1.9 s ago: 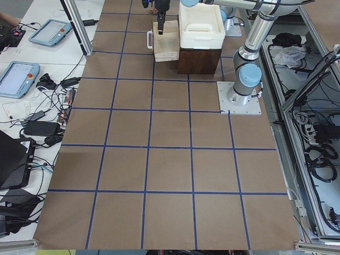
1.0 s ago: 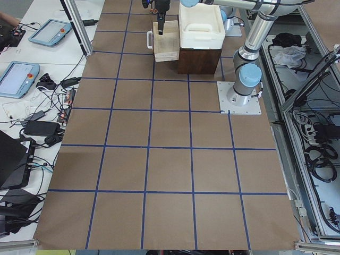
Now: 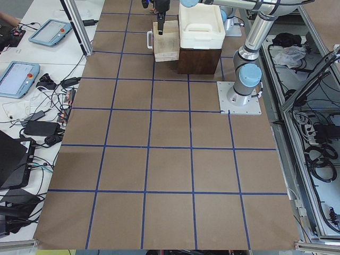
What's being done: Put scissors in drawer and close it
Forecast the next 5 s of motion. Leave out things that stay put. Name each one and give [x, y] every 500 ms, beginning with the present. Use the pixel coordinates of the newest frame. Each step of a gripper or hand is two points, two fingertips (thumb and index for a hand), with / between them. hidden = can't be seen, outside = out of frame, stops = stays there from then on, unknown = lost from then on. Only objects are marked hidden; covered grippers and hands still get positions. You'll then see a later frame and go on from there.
orange-handled scissors: [154, 10] hidden hidden hidden hidden hidden [166, 25] [167, 34] [168, 37] [168, 38] [168, 41]
right gripper: [153, 8]/[155, 8] outside outside outside [161, 10]/[163, 10] [163, 17]/[165, 17] [165, 24]/[167, 24] [166, 32]/[169, 32] [165, 35]/[170, 35] [164, 35]/[172, 34] [162, 33]/[173, 33]

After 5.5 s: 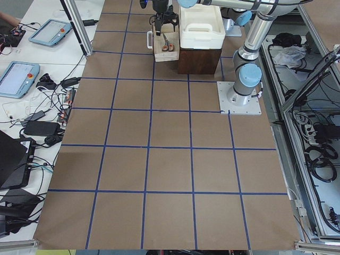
wooden drawer with white handle: [166, 40] [166, 40] [166, 40] [166, 40] [166, 40] [166, 40] [166, 40] [168, 40] [169, 40] [171, 40] [173, 40]
left gripper: [158, 36]/[158, 34] [148, 36]/[148, 34] [138, 36]/[138, 34] [132, 41]/[132, 39] [132, 48]/[132, 47] [137, 53]/[137, 51] [141, 54]/[141, 52] [144, 54]/[144, 52] [147, 54]/[147, 52] [149, 54]/[149, 52] [151, 55]/[151, 53]
human hand: outside outside outside outside [20, 21]/[26, 21] [44, 11]/[53, 8] [56, 16]/[64, 10] stops

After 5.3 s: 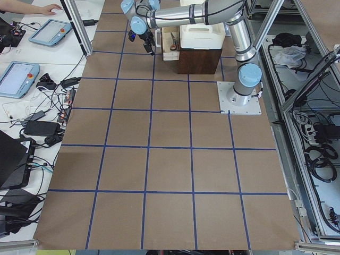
wooden drawer with white handle: [174, 40] [175, 40] [176, 40] [176, 40] [176, 40] [176, 40] [178, 40] [180, 40] [181, 40] stops
left gripper: [153, 55]/[153, 54] [150, 52]/[150, 51] [147, 50]/[147, 48] [148, 47]/[148, 46] [152, 45]/[152, 44] [156, 44]/[156, 42] [159, 44]/[159, 42] [162, 44]/[162, 42] [164, 44]/[164, 42] [166, 44]/[166, 42] [167, 43]/[167, 42]

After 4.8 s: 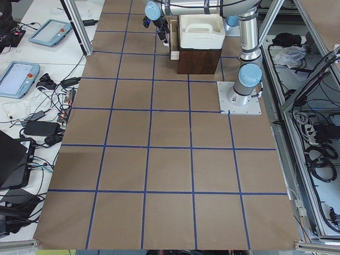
left gripper: [167, 44]/[167, 42] [168, 43]/[168, 42] [170, 43]/[170, 42] [172, 43]/[172, 42] [174, 43]/[174, 42] [173, 43]/[173, 42] [170, 42]/[170, 41] [167, 43]/[167, 42] [162, 47]/[162, 45] [164, 48]/[164, 47] [165, 48]/[165, 46]

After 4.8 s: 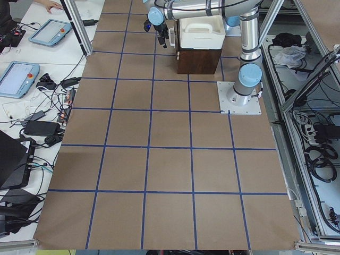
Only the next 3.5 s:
left gripper: [165, 48]/[165, 47] [165, 48]/[165, 46] [165, 47]/[165, 45] [158, 43]/[158, 41] [155, 39]/[155, 38] [159, 39]/[159, 37] [164, 38]/[164, 36] [167, 37]/[167, 36]

